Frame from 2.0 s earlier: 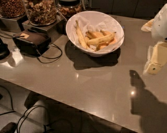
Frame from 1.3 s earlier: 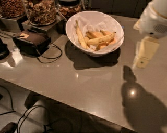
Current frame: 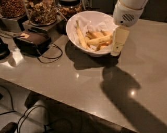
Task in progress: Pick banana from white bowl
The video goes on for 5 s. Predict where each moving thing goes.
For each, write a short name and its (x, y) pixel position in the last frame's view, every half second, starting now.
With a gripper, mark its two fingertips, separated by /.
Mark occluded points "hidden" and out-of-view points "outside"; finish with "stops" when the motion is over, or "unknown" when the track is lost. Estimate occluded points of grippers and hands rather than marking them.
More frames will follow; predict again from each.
robot gripper: (115, 55)/(115, 22) (113, 51)/(114, 19) (110, 48)/(112, 17) (108, 47)/(111, 18) (108, 46)/(111, 18) (108, 45)/(111, 19) (108, 44)/(111, 19) (105, 42)/(108, 18) (102, 40)/(104, 17) (101, 38)/(103, 18) (101, 39)/(102, 19)

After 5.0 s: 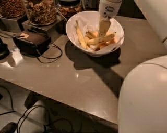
yellow banana: (102, 40) (102, 40) (102, 40) (102, 40) (103, 40) (103, 38) (103, 32) (103, 34) (108, 32) (107, 32) (113, 38)
robot gripper: (101, 39)/(102, 19) (101, 41)/(102, 24) (102, 44)/(103, 32) (102, 45)/(103, 34) (103, 45)/(103, 36) (103, 44)/(103, 36) (103, 39)/(103, 30) (103, 41)/(104, 32) (108, 39)/(109, 30) (107, 40)/(108, 30) (112, 46)/(113, 35)

